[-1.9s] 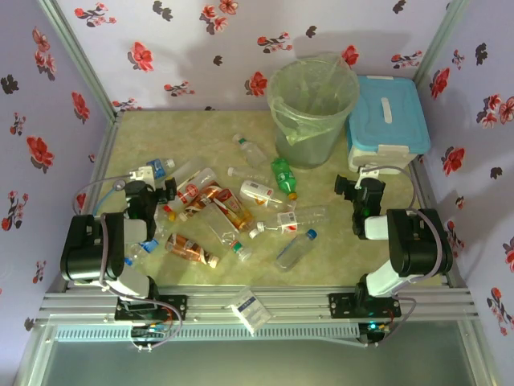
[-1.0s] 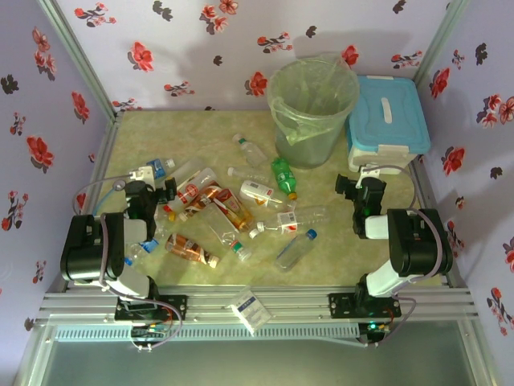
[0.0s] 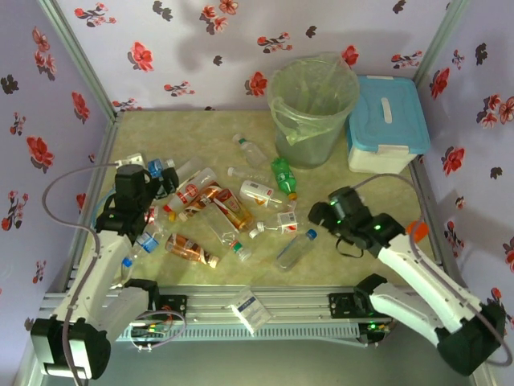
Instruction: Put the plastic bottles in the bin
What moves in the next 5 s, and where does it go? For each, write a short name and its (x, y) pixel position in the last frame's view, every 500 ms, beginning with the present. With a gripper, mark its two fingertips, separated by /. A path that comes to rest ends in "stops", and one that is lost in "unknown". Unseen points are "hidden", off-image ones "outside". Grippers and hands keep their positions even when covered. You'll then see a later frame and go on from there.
clear bottle with blue cap: (296, 250) (295, 250) (295, 251) (306, 209) (319, 156) (325, 119) (318, 103) (314, 94) hidden hidden hidden
bin with green liner: (312, 111) (312, 111) (312, 111) (312, 111) (312, 111) (312, 111) (312, 111) (312, 112) (313, 116) (314, 120) (315, 122)
robot's left gripper: (140, 181)/(169, 172) (151, 182)/(180, 174) (151, 183)/(180, 175) (153, 184)/(182, 175) (157, 182)/(185, 173) (166, 180)/(194, 172) (167, 187)/(195, 179) (166, 186)/(195, 180) (167, 182)/(196, 175) (164, 174)/(194, 169) (135, 176)/(164, 164)
robot's right gripper: (316, 213)/(339, 226) (287, 236)/(310, 250) (291, 241)/(306, 250) (299, 235)/(313, 242) (311, 168)/(327, 170) (334, 82)/(351, 84) (319, 79)/(332, 81) (308, 103)/(320, 104) (310, 122)/(322, 122) (312, 133)/(331, 132) (316, 111)/(342, 110)

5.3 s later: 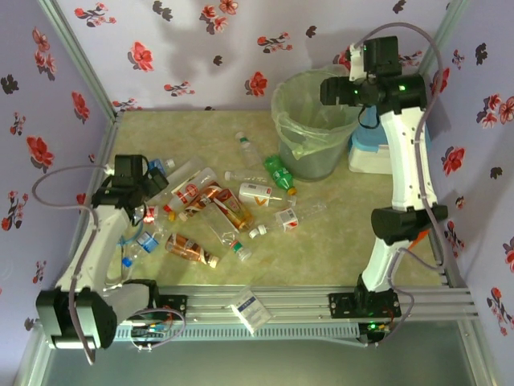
brown coffee bottle: (191, 250) (191, 250) (191, 250) (193, 248) (203, 227) (224, 181) (244, 145) (258, 150) (263, 146) (289, 126) (315, 107)
robot's left gripper: (131, 198)/(156, 179) (140, 221)/(168, 208) (166, 247)/(190, 230) (179, 250)/(193, 232) (184, 240)/(194, 226) (197, 179)/(208, 168) (234, 133)/(242, 125) (247, 142)/(254, 135) (245, 144)/(256, 132) (193, 154)/(214, 139) (173, 200)/(197, 185)
robot's right gripper: (326, 93)/(355, 92) (316, 118)/(342, 119) (317, 125)/(342, 126) (318, 131)/(342, 131) (319, 130)/(343, 131) (285, 143)/(306, 134) (251, 164)/(269, 158) (251, 163)/(263, 160) (253, 162)/(261, 160) (283, 127)/(293, 124) (322, 95)/(333, 93)

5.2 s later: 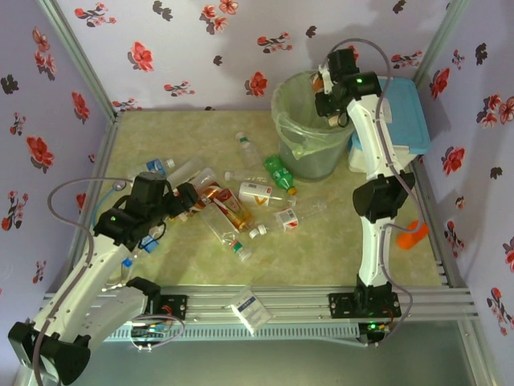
brown coffee bottle: (325, 99) (321, 112) hidden hidden hidden hidden hidden hidden hidden hidden hidden
blue-label bottle with blue cap: (145, 244) (145, 244) (145, 244) (145, 244) (145, 244) (145, 244) (151, 247) (167, 252) (184, 257) (189, 260) (189, 260)
robot's left gripper: (165, 208)/(190, 192) (156, 220)/(183, 205) (157, 226)/(184, 210) (153, 228)/(179, 209) (131, 227)/(159, 209) (134, 234)/(165, 226) (136, 238)/(166, 231) (140, 236)/(165, 229) (155, 238)/(180, 231) (162, 240)/(191, 226) (175, 253)/(204, 238)
robot's right gripper: (322, 109)/(332, 106) (317, 129)/(326, 127) (312, 135)/(330, 130) (314, 118)/(335, 113) (315, 107)/(338, 103) (316, 115)/(339, 113) (322, 112)/(347, 110) stops

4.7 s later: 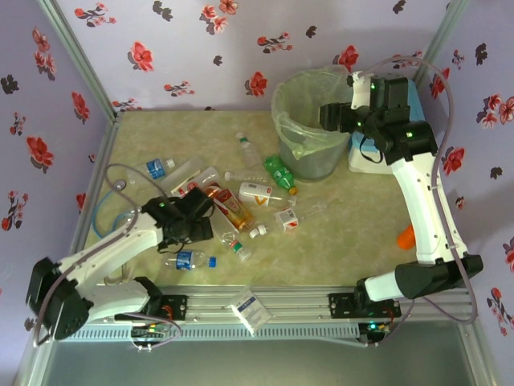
blue-label bottle with blue cap: (189, 261) (190, 260) (193, 257) (193, 255) (193, 243) (192, 197) (225, 159) (247, 157) (245, 152) (244, 149) (248, 147)
robot's left gripper: (172, 239)/(203, 232) (180, 259)/(202, 235) (193, 262)/(207, 234) (193, 260)/(204, 235) (194, 256)/(202, 238) (189, 207)/(200, 195) (224, 164)/(237, 162) (247, 161)/(257, 163) (245, 156)/(254, 157) (245, 150)/(253, 152) (250, 150)/(258, 151)
robot's right gripper: (325, 111)/(351, 108) (325, 113)/(351, 110) (327, 113)/(354, 110) (326, 114)/(352, 111) (326, 115)/(352, 112) (306, 111)/(327, 109) (254, 128)/(270, 127) (241, 135)/(255, 136) stops

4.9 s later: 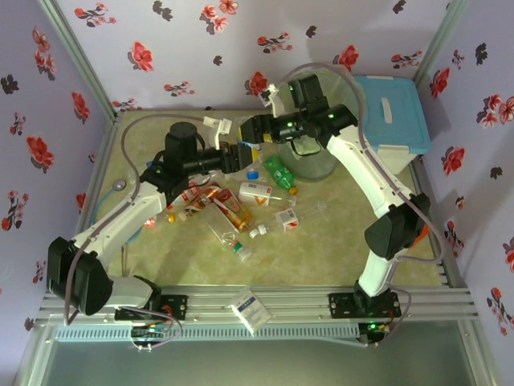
blue-label bottle with blue cap: (248, 147) (248, 146) (284, 114) (314, 95) (323, 106) (321, 121) hidden hidden hidden hidden hidden
red-label bottle with yellow cap: (149, 216) (149, 216) (149, 216) (149, 216) (149, 216) (149, 216) (149, 216) (148, 217) (145, 217) (164, 196) (209, 168)
robot's left gripper: (250, 150)/(257, 152) (249, 148)/(256, 149) (215, 151)/(230, 148) (146, 193)/(170, 176) (141, 226)/(157, 201) (148, 229)/(159, 203) (150, 230)/(160, 204) (154, 230)/(161, 207) (153, 228)/(158, 212) (165, 209)/(173, 195) (225, 179)/(236, 174)
robot's right gripper: (239, 136)/(254, 136) (239, 131)/(249, 132) (270, 96)/(282, 98) (310, 75)/(326, 77) (314, 94)/(329, 97) (309, 119)/(328, 120) (313, 108)/(335, 109) (321, 96)/(345, 97) (323, 112)/(348, 113) (313, 116)/(336, 117) (273, 132)/(293, 130)

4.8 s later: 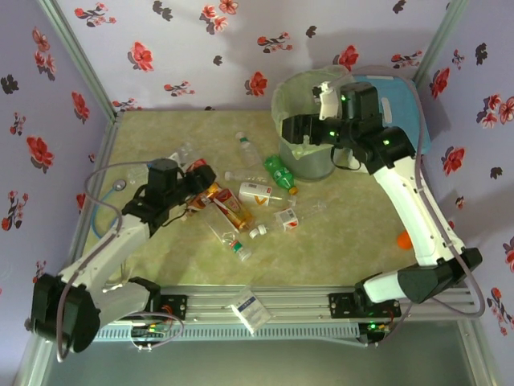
red-label bottle with yellow cap: (197, 169) (227, 167) (245, 166) (246, 161) (268, 133) (322, 79) (324, 103) (319, 123) hidden hidden hidden
robot's left gripper: (201, 180)/(212, 172) (246, 176)/(256, 177) (247, 176)/(257, 177) (247, 175)/(257, 176) (234, 174)/(252, 176) (211, 198)/(233, 190) (204, 223)/(225, 207) (209, 234)/(229, 217) (211, 237)/(230, 219) (213, 237)/(231, 220) (215, 235)/(226, 224)
robot's right gripper: (283, 126)/(305, 124) (252, 146)/(272, 145) (238, 152)/(254, 152) (237, 151)/(247, 152) (256, 110)/(267, 111) (319, 64)/(334, 67) (318, 92)/(332, 94) (307, 121)/(320, 122) (301, 127)/(319, 127) (305, 110)/(326, 110) (311, 105)/(333, 106)

